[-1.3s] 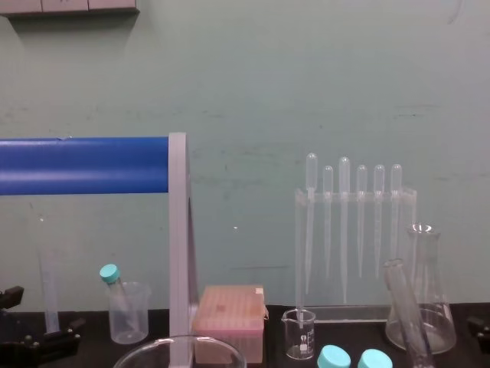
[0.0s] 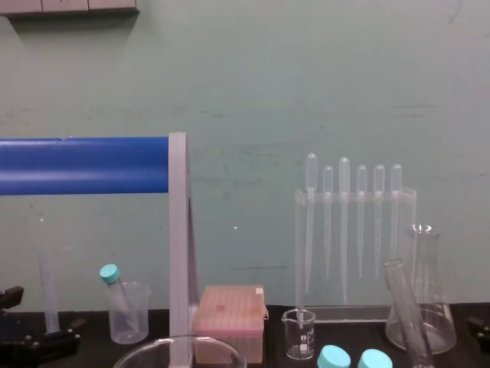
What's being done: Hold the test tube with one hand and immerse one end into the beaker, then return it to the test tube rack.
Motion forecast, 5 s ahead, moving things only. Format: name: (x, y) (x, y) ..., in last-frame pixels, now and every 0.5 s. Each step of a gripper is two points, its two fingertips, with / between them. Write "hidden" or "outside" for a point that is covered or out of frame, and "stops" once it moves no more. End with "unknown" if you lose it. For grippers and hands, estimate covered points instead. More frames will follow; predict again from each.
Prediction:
glass test tube with clear liquid: (421, 363) (421, 363) (421, 363) (421, 363) (421, 363) (421, 363) (421, 363) (421, 362) (423, 359) (424, 351) (431, 291)
right black gripper: (481, 342)/(469, 324) (455, 301)/(458, 281) (430, 260)/(446, 238) (401, 243)/(429, 219) (376, 291)/(405, 265) (367, 306)/(401, 278) (366, 307)/(402, 281) (370, 302)/(398, 283) (376, 294)/(392, 282) (380, 283)/(392, 274) (393, 218)/(404, 212)

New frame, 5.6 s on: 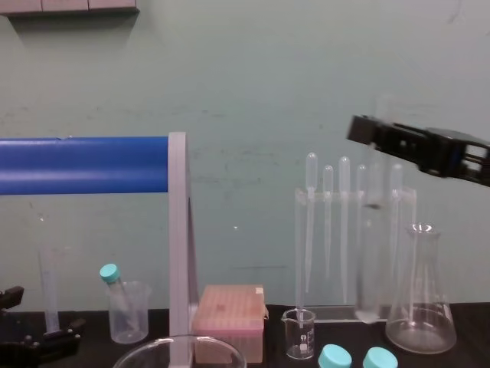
glass test tube with clear liquid: (375, 209) (350, 206) (352, 206) (352, 206) (334, 203) (241, 186) (175, 202) (151, 268) (145, 337) (145, 347) (145, 345)
right black gripper: (351, 127)/(363, 126) (324, 127)/(336, 126) (326, 127)/(338, 126) (326, 127)/(338, 126) (307, 122)/(320, 120) (212, 94)/(227, 94) (141, 111)/(156, 110) (108, 190)/(122, 186) (96, 256)/(109, 247) (95, 267)/(108, 258) (95, 265)/(108, 256)

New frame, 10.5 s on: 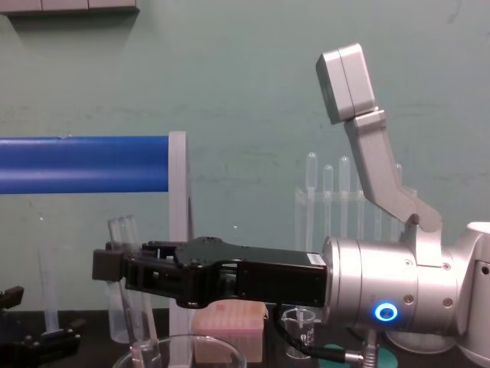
glass test tube with clear liquid: (145, 344) (145, 344) (145, 340) (243, 266) (340, 193) (443, 155) (458, 238) (442, 275) (439, 294) (434, 319) (428, 341)
right black gripper: (94, 265)/(108, 255) (94, 265)/(108, 255) (96, 259)/(109, 251) (205, 180)/(217, 176) (313, 100)/(325, 101) (422, 57)/(433, 60) (426, 148)/(439, 147) (407, 193)/(420, 191) (405, 212)/(416, 210) (399, 244)/(410, 240) (391, 270)/(401, 265)

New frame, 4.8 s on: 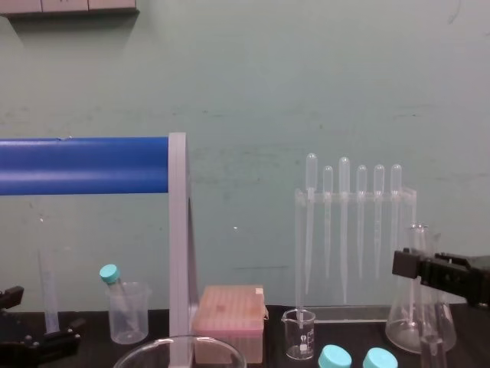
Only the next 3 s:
glass test tube with clear liquid: (430, 333) (423, 352) (424, 351) (422, 352) (423, 360) stops
right black gripper: (395, 262)/(406, 258) (385, 281)/(395, 276) (385, 280)/(397, 275) (379, 280)/(401, 273) (375, 282)/(406, 272) (406, 176)/(448, 161) (451, 224)/(463, 209)

